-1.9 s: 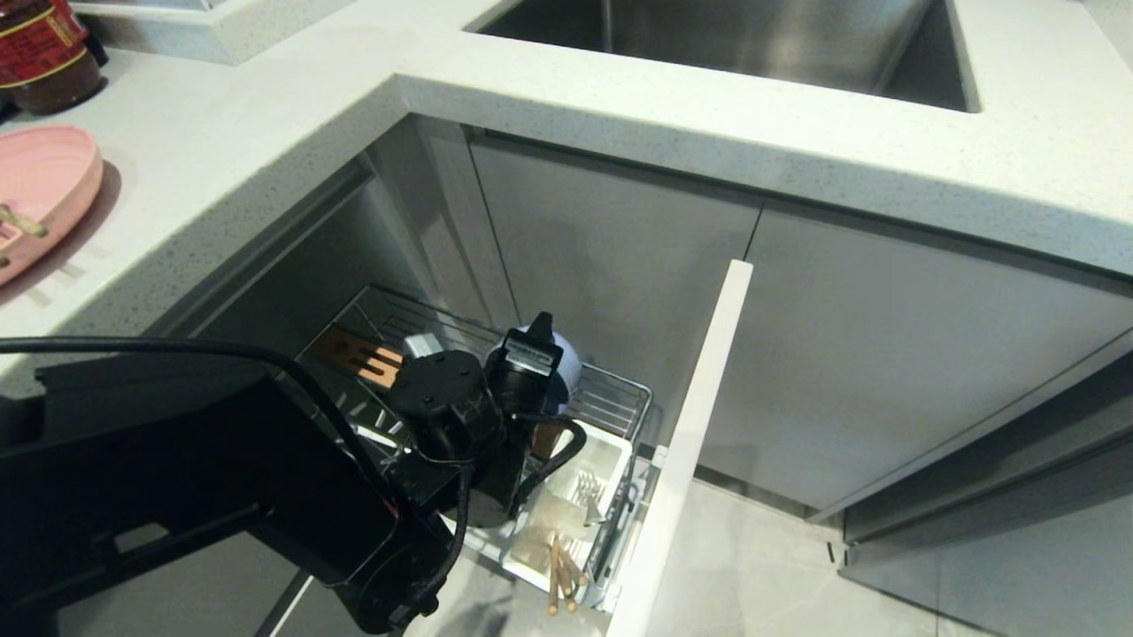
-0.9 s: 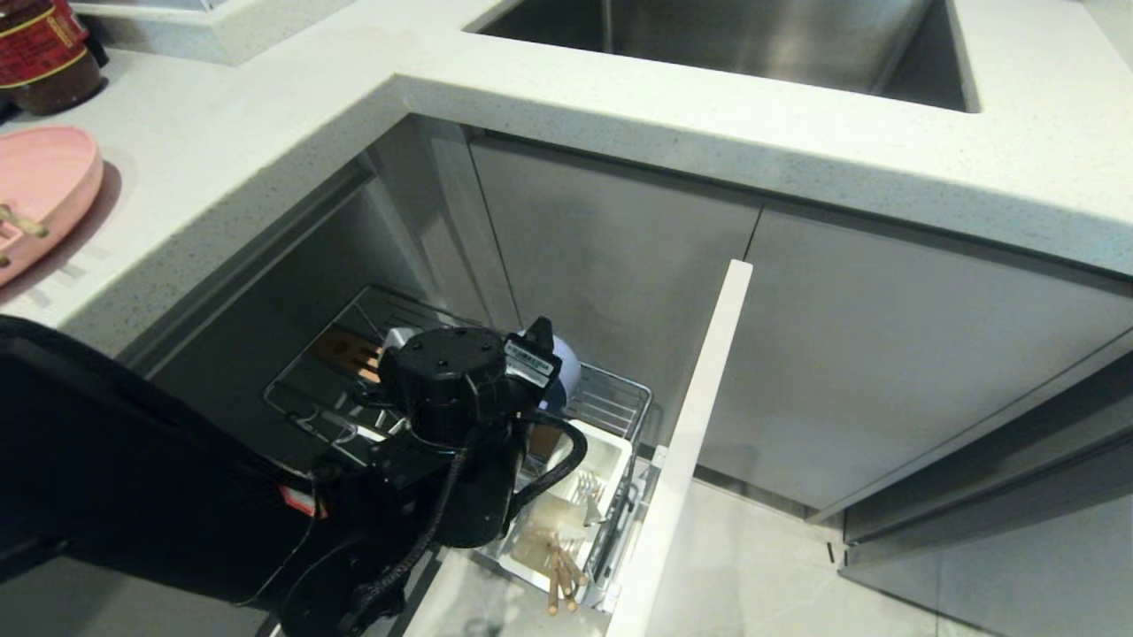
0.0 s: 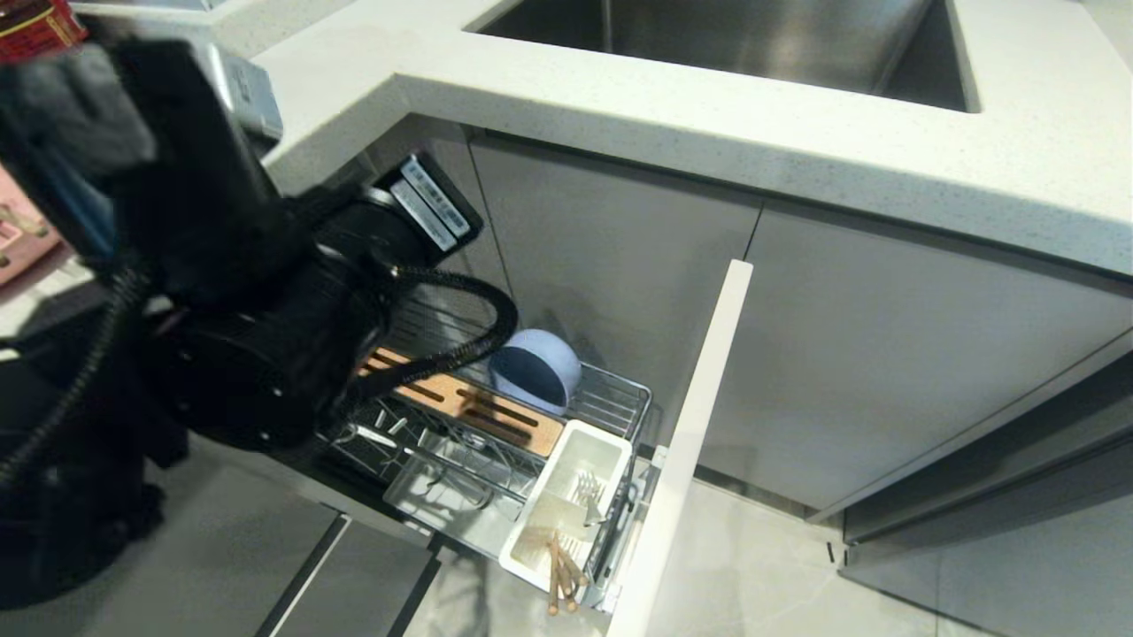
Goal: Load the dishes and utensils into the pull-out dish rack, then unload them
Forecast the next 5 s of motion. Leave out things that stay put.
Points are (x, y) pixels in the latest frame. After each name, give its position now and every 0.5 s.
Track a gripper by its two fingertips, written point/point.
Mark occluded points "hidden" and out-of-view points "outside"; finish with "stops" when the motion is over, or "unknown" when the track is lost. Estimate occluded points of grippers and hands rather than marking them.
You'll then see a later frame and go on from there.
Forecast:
robot's left gripper: (443, 206)/(444, 205) outside outside outside outside outside outside outside/(25, 173) outside/(46, 175) outside/(56, 178) outside/(65, 176)

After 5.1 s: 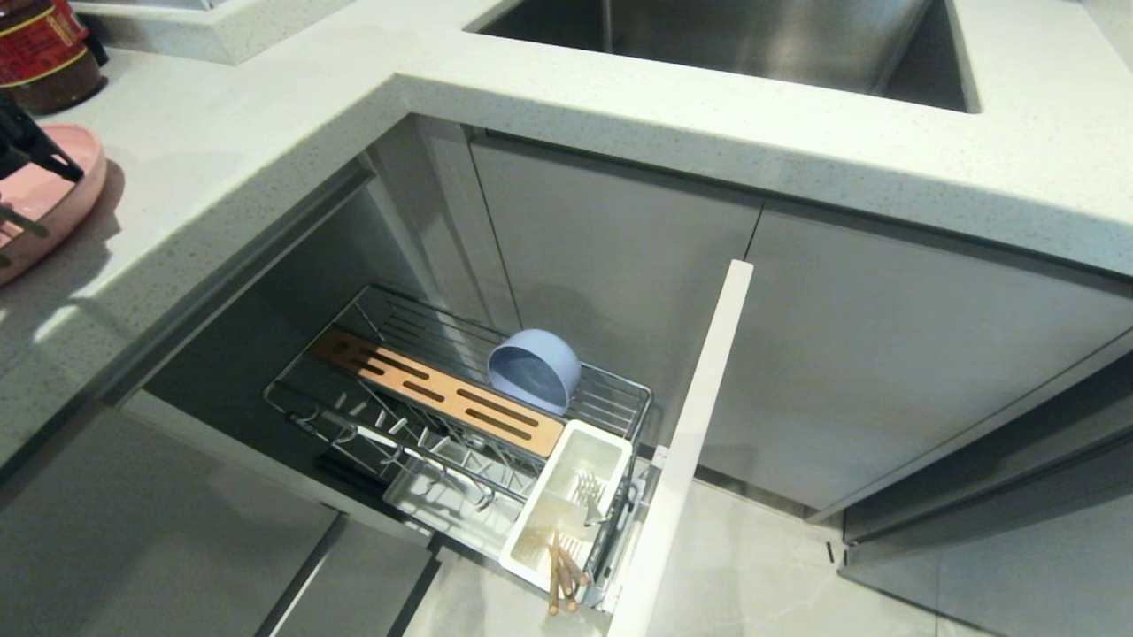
wooden chopstick: (14, 218) (14, 218) (8, 229) hidden hidden hidden hidden (152, 300) (205, 482) (281, 537) (329, 580)
robot's left gripper: outside/(69, 177) outside/(67, 177) outside outside outside outside (26, 113)/(28, 106) (204, 338)/(208, 334) (235, 523)/(241, 522) (274, 592)/(280, 594) (309, 629)/(314, 632)

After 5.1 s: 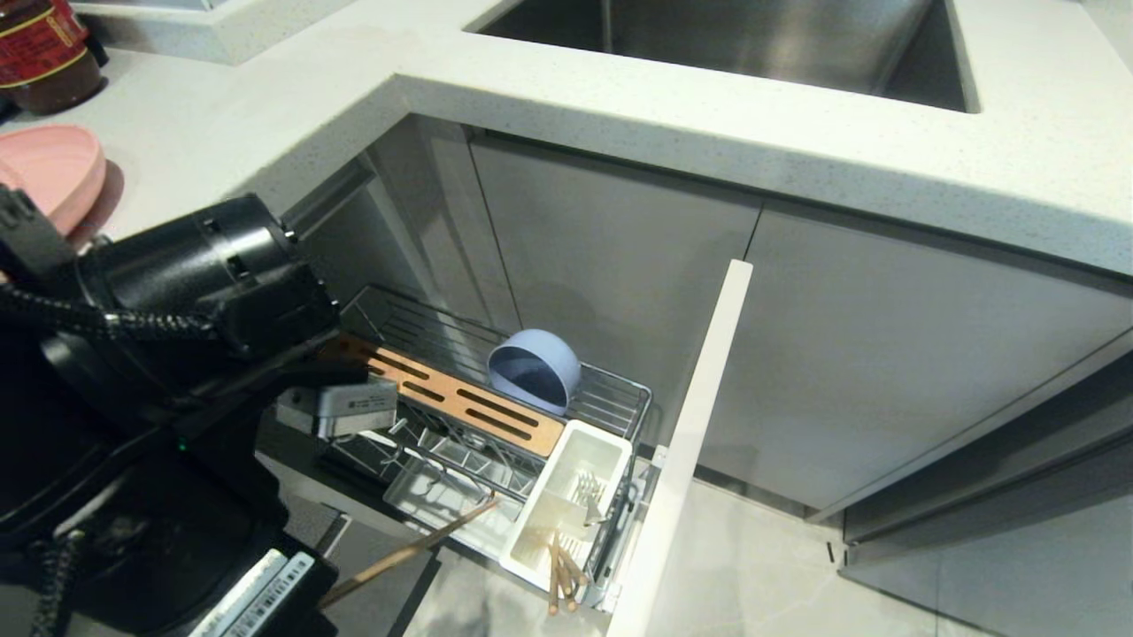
wooden chopstick: (340, 591) (382, 600) (430, 602) (472, 594) (493, 582) (503, 576) (510, 576) (516, 563) (519, 555) stops
robot's left gripper: outside outside outside (455, 631)/(459, 634) (484, 609)/(488, 612) (493, 601)/(497, 604) (502, 605)/(505, 607) (493, 598)/(518, 615) (472, 573)/(538, 620) (436, 530)/(514, 581) (384, 460)/(386, 460)

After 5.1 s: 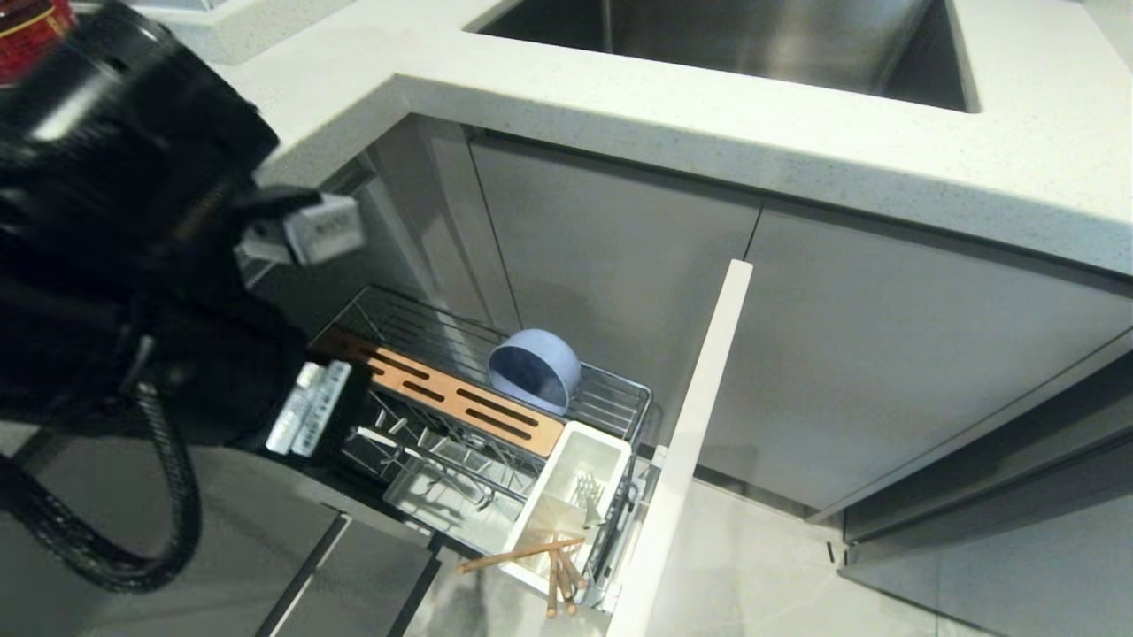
robot's left gripper: (371, 435)/(373, 435) (180, 166)/(182, 165) outside outside outside outside outside/(34, 185) outside/(51, 190) outside/(56, 195) outside outside

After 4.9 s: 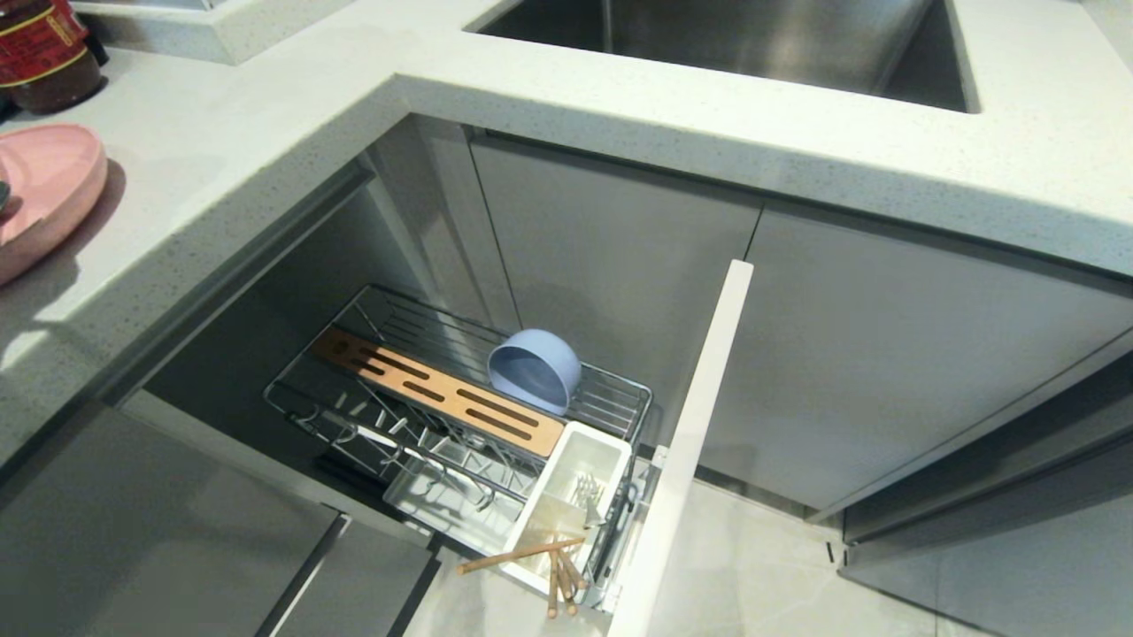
wooden chopstick: hidden hidden hidden (103, 147) (137, 235) (195, 378) (255, 443) (329, 478) (357, 529) (372, 572) (408, 586)
robot's left gripper: outside outside outside (12, 66)/(13, 56) (178, 264)/(182, 260) (156, 440)/(160, 441) (219, 481)/(223, 483) (313, 500)/(317, 503) (334, 552)/(338, 556) (341, 608)/(344, 613) (359, 625)/(363, 630)

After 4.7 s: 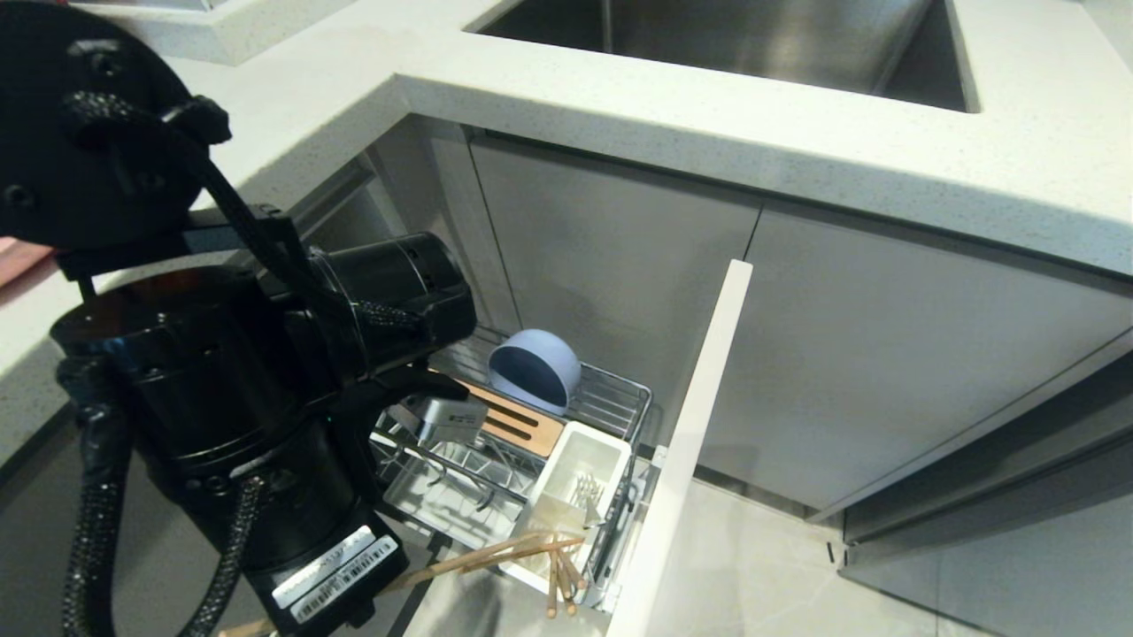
wooden chopstick: (521, 554) (521, 554) (521, 554) (521, 554) (521, 554) (521, 554) (521, 554) (506, 548) (498, 545) stops
wooden chopstick: (382, 587) (431, 585) (466, 582) (489, 580) (508, 578) (516, 574) (520, 567) hidden hidden (506, 534) (506, 534)
pull-out wire dish rack drawer: (505, 442) (505, 442) (505, 442) (505, 442) (505, 442) (505, 442) (505, 442) (492, 439) (482, 437) stops
robot's left gripper: (347, 618)/(351, 624) (376, 626)/(380, 631) (422, 616)/(426, 621) (464, 609)/(469, 612) (486, 614)/(491, 617) (497, 604)/(501, 606) (498, 599)/(503, 602) (472, 580)/(535, 611) (452, 561)/(542, 604) (431, 543)/(535, 588) (465, 531)/(469, 532)

